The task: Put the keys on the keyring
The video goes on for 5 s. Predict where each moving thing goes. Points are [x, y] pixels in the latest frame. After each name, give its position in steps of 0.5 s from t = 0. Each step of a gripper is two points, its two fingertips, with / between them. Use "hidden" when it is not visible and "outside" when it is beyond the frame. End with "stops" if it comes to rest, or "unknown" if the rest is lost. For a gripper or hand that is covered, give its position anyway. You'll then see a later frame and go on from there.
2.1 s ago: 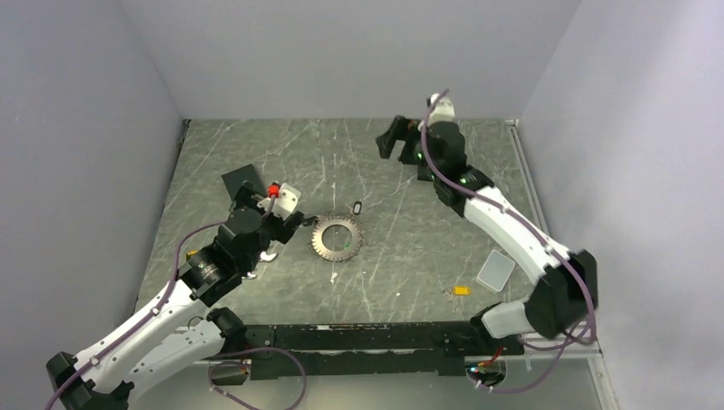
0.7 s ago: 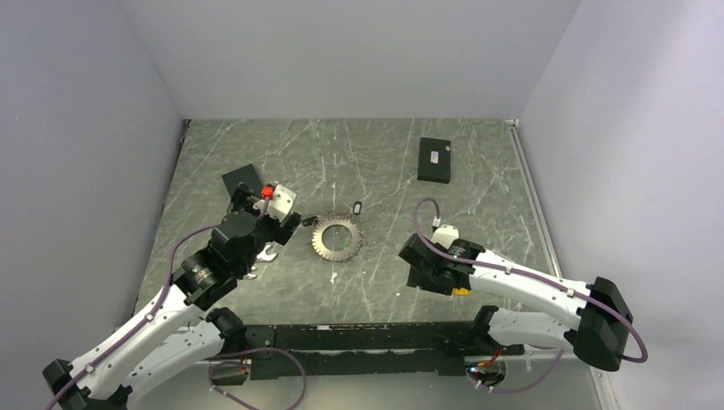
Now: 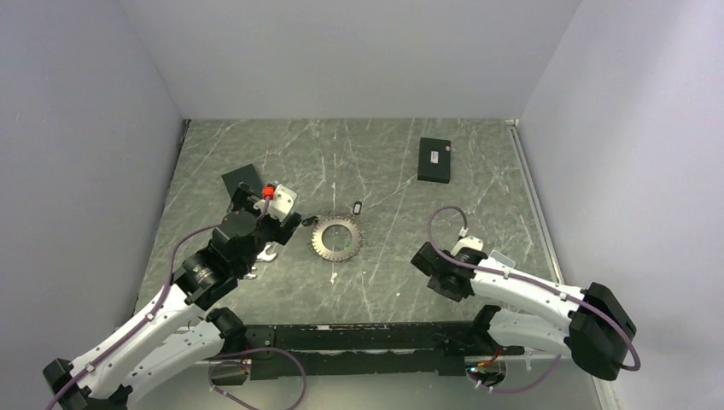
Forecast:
key with yellow tag: hidden [459, 293] [462, 292] hidden [446, 288] hidden [415, 276] [412, 277] [410, 280] [405, 281] [399, 278]
robot's left gripper: [254, 192]/[288, 211] [255, 192]/[288, 211] [255, 192]/[288, 212] [256, 192]/[289, 212] [256, 192]/[289, 212] [255, 192]/[288, 212] [270, 197]/[298, 220] [275, 200]/[301, 223] stops
robot's right gripper: [439, 284]/[451, 290] [438, 281]/[446, 284] [436, 279]/[447, 284] [439, 285]/[444, 288] [429, 277]/[429, 277] [404, 279]/[404, 279] [385, 266]/[388, 265] [402, 270]/[412, 268] [406, 276]/[410, 276] stops

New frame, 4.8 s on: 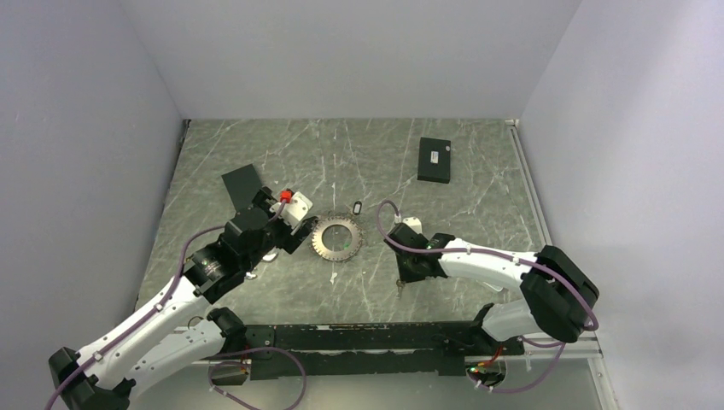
key with yellow tag: [402, 282] [394, 269] [375, 232] [369, 185] [367, 169] [346, 193] [323, 222] [325, 218] [326, 213] stops
robot's left gripper: [275, 200]/[301, 223] [278, 201]/[303, 224] [296, 205]/[316, 228] [315, 193]/[329, 223] [329, 203]/[334, 211] [333, 180]/[342, 193] [332, 178]/[339, 188] [314, 191]/[323, 206] [316, 199]/[321, 208] [325, 203]/[329, 210] [328, 209]/[328, 209]
robot's right gripper: [406, 277]/[406, 277] [397, 261]/[397, 261] [381, 227]/[381, 227] [373, 179]/[373, 179] [371, 161]/[372, 161] [354, 168]/[354, 168] [325, 219]/[325, 219] [329, 214]/[329, 214] stops

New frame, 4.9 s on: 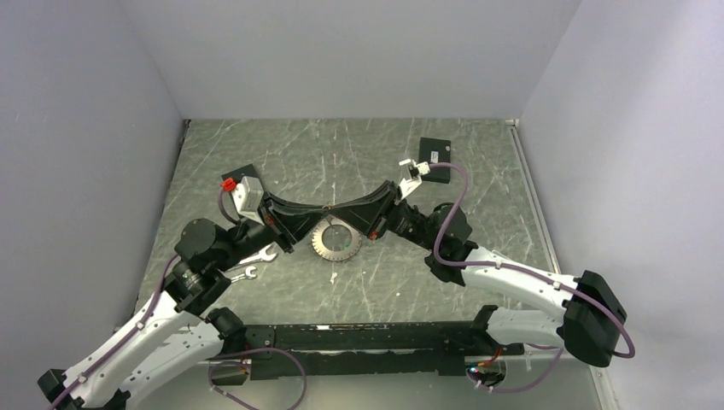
key with yellow tag: [329, 207] [324, 231] [329, 244] [330, 258] [333, 257] [334, 256] [334, 255] [335, 246] [344, 235] [363, 227] [363, 240]
robot's left gripper: [328, 209]/[328, 209] [320, 216]/[320, 216] [325, 240]/[325, 240] [326, 248]/[326, 248] [329, 247]/[329, 247] [330, 246]/[330, 246] [329, 243]/[331, 251] [317, 227]/[326, 255] [294, 212]/[312, 230] [309, 224]/[325, 232] [322, 229]/[333, 236]
robot's right gripper: [330, 209]/[330, 209] [337, 216]/[342, 207] [333, 250]/[333, 234] [333, 252]/[332, 240] [331, 252]/[331, 245] [330, 249]/[330, 246] [330, 246]/[330, 246] [331, 236]/[331, 236] [346, 226]/[346, 226] [367, 214]/[367, 214] [360, 244]/[360, 243]

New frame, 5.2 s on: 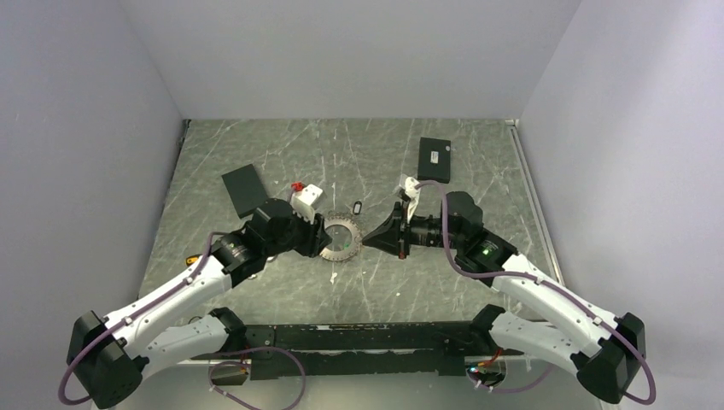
key with yellow tag: [362, 245] [369, 230] [375, 239] [391, 240] [396, 244] [396, 246] [393, 248] [389, 249] [379, 258] [372, 266] [371, 264]
large metal keyring disc with tags: [338, 237] [338, 237] [338, 237] [338, 237] [338, 237] [338, 237] [339, 236] [341, 236] [347, 240] [352, 245] [354, 246]
robot's left gripper: [321, 233]/[331, 239] [337, 246]/[345, 254] [341, 253]/[348, 262] [344, 250]/[351, 265] [352, 242]/[356, 256] [353, 250]/[355, 258] [355, 254]/[355, 254] [357, 247]/[357, 247] [357, 253]/[357, 253] [363, 257]/[363, 257] [364, 259]/[364, 259]
robot's right gripper: [362, 240]/[362, 240] [371, 221]/[371, 221] [380, 230]/[380, 230] [394, 232]/[394, 232] [399, 237]/[399, 237] [397, 238]/[398, 238] [398, 238]/[398, 238] [394, 240]/[394, 239] [378, 251]/[379, 251] [375, 257]/[376, 257] [374, 256]/[375, 256]

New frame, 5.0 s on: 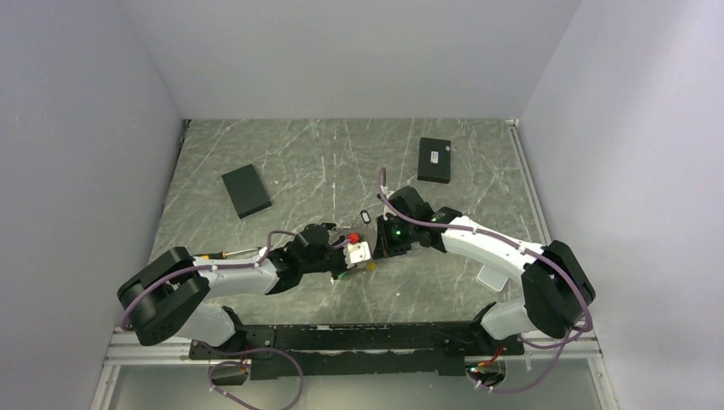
key with yellow tag: [371, 264] [372, 264] [372, 264] [372, 264] [372, 265] [370, 266] [375, 260] [379, 251] [378, 243] [378, 252] [380, 257]
robot's left gripper: [364, 259]/[364, 259] [363, 260]/[363, 260] [363, 259]/[363, 259] [363, 259]/[363, 259] [362, 257]/[362, 257] [363, 253]/[363, 253] [362, 251]/[362, 251] [360, 243]/[360, 243] [362, 235]/[362, 235] [371, 237]/[371, 237] [373, 238]/[373, 238]
robot's right gripper: [374, 256]/[375, 256] [374, 256]/[375, 255] [373, 258]/[374, 258] [373, 258]/[373, 258] [371, 259]/[371, 259] [369, 263]/[369, 263] [376, 250]/[377, 250] [377, 240]/[377, 240] [382, 232]/[382, 232] [380, 245]/[380, 245] [382, 249]/[382, 249]

